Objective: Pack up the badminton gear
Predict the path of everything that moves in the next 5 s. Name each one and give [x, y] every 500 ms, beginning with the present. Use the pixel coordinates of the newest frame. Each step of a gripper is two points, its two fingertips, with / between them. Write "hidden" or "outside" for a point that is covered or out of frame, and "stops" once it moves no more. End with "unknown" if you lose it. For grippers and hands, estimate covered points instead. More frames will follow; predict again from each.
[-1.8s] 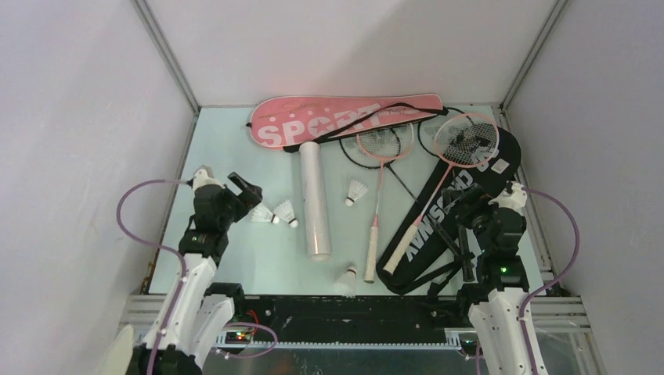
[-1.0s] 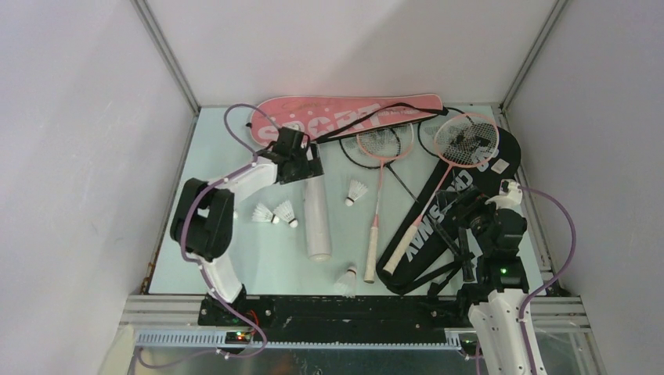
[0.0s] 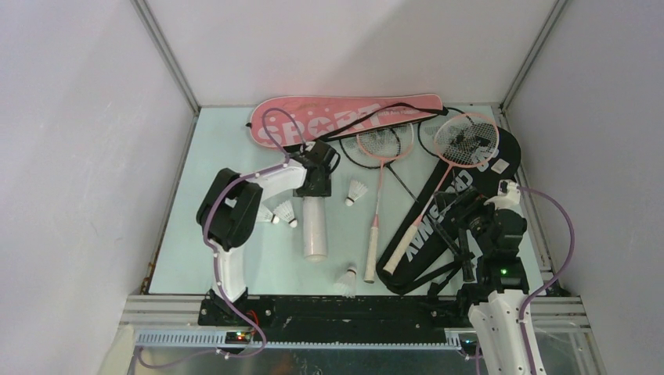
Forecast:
white shuttlecock tube: [314, 201] [322, 194] [318, 232] [318, 236] [319, 240] [321, 242] [323, 240] [307, 220] [297, 214] stops
clear tube lid: hidden [344, 127] [367, 188] [371, 200] [374, 210] [376, 216] [388, 216] hidden hidden [395, 214] [395, 214]
robot's left gripper: [304, 196]/[323, 195] [313, 181]/[333, 189] [323, 219]/[334, 237] [330, 229]/[336, 252] [331, 232]/[336, 254] [331, 232]/[336, 255] [331, 231]/[336, 254] [308, 206]/[323, 225] [296, 203]/[313, 217] stops
robot's right gripper: [436, 192]/[456, 202] [424, 201]/[443, 202] [408, 226]/[417, 206] [370, 227]/[376, 210] [369, 224]/[372, 217] [368, 219]/[368, 219] [395, 224]/[395, 224] [391, 199]/[391, 199] [386, 214]/[389, 214] [357, 255]/[376, 232] [346, 291]/[352, 264]

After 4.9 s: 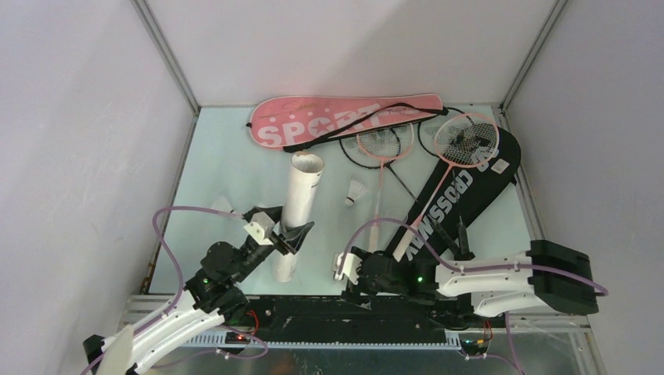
white shuttlecock tube: [297, 216] [302, 221] [316, 234] [320, 244] [322, 249] [321, 248] [320, 248] [319, 248] [312, 234] [298, 219] [297, 219]
white shuttlecock: hidden hidden [392, 236] [385, 242] [370, 243] hidden hidden hidden hidden hidden hidden
robot's left gripper: [297, 205]/[313, 220] [302, 209]/[318, 226] [318, 224]/[327, 246] [327, 235]/[331, 259] [326, 236]/[330, 261] [325, 236]/[329, 261] [325, 236]/[329, 261] [324, 237]/[329, 261] [319, 226]/[328, 249] [298, 207]/[314, 223] [297, 207]/[314, 222]
robot's right gripper: [347, 293]/[353, 265] [350, 266]/[350, 266] [391, 228]/[391, 228] [386, 239]/[386, 239] [365, 235]/[365, 235] [354, 242]/[361, 230] [367, 232]/[388, 206] [346, 232]/[371, 208] [375, 220]/[392, 186] [369, 167]/[390, 160] [352, 175]/[364, 173]

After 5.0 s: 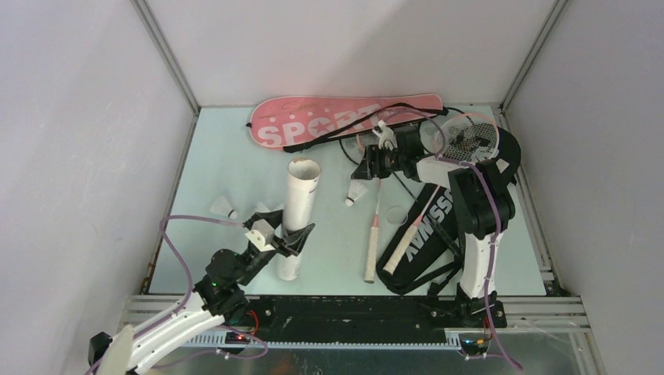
white shuttlecock tube: [297, 219] [297, 218] [307, 222] [313, 232] [318, 242] [314, 233] [305, 220] [301, 212] [315, 226] [318, 234] [327, 221]
white shuttlecock: [356, 193] [357, 194] [358, 177] hidden hidden hidden hidden hidden hidden hidden hidden
robot's left gripper: [297, 207]/[314, 222] [296, 206]/[313, 220] [306, 211]/[321, 228] [320, 222]/[330, 244] [324, 232]/[331, 256] [323, 233]/[330, 257] [306, 208]/[321, 225] [308, 196]/[321, 210] [328, 223]/[334, 246] [329, 227]/[333, 252] [322, 219]/[332, 252]
robot's right gripper: [352, 176]/[363, 174] [351, 183]/[351, 183] [352, 165]/[352, 165] [337, 197]/[337, 197] [333, 221]/[333, 221] [341, 231]/[355, 201] [365, 232]/[381, 193] [322, 237]/[340, 206] [315, 241]/[328, 205] [301, 248]/[306, 219] [308, 238]/[314, 216]

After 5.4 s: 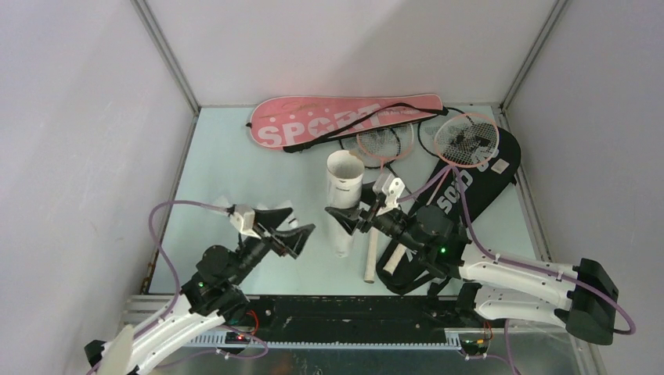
white shuttlecock tube: [343, 202] [343, 211] [344, 216] [344, 218] [341, 214] [337, 209] stops
white shuttlecock: [286, 213] [286, 213] [287, 214] [287, 214] [282, 181] [287, 142] [323, 151] [318, 153] [332, 171] [333, 175] [333, 178]
white shuttlecock: [265, 214] [265, 214] [264, 217] [264, 222] [266, 233] [270, 245] [273, 247] stops
robot's left gripper: [293, 208]/[314, 223] [259, 177]/[288, 172] [275, 198]/[299, 198] [288, 202]/[292, 202] [292, 179]/[292, 179] [294, 139]/[294, 139] [332, 156]/[332, 156] [328, 154]/[328, 154] [338, 165]/[346, 173] [324, 153]/[351, 181] [290, 142]/[323, 164]
robot's right gripper: [326, 206]/[338, 188] [329, 215]/[339, 197] [328, 221]/[336, 202] [330, 224]/[337, 205] [327, 219]/[335, 200] [321, 213]/[330, 195] stops

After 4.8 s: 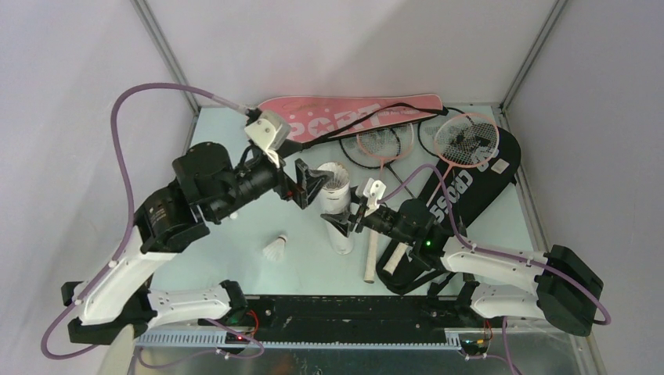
white shuttlecock: [275, 248] hidden hidden hidden hidden [273, 229] [272, 225] [272, 223] [269, 208] [270, 171] [299, 148]
robot's left gripper: [303, 144]/[333, 171] [254, 194]/[288, 193] [268, 249]/[290, 234] [272, 249]/[290, 234] [265, 244]/[282, 230] [262, 236]/[277, 225] [246, 230]/[264, 218] [255, 221]/[271, 212] [265, 215]/[265, 215] [275, 142]/[275, 142] [323, 150]/[323, 150]

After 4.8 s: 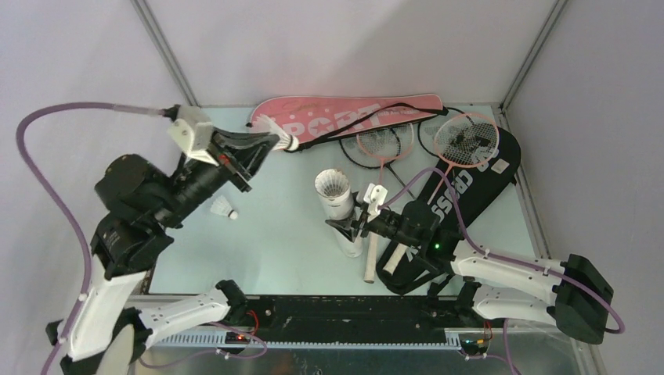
white shuttlecock tube: [340, 211] [345, 214] [350, 217] [352, 217] [355, 214] stops
white shuttlecock: [332, 185] [337, 190] [344, 197] hidden hidden hidden hidden hidden hidden hidden hidden
white shuttlecock: [279, 136] [333, 168] [345, 181] [351, 190] hidden [356, 186] [355, 183] [357, 179] stops
robot's left gripper: [282, 134]/[282, 134] [341, 173]/[341, 173] [351, 184]/[351, 184] [363, 188]/[363, 188] [361, 176]/[369, 186] [341, 157]/[364, 185] [260, 156]/[297, 170] [204, 201]/[231, 182] [207, 206]/[232, 191] [208, 206]/[229, 191] [222, 204]/[230, 199]
robot's right gripper: [326, 218]/[336, 199] [331, 221]/[340, 201] [334, 223]/[343, 203] [337, 222]/[346, 202] [340, 219]/[350, 200] [341, 218]/[351, 199] [342, 215]/[354, 196] stops

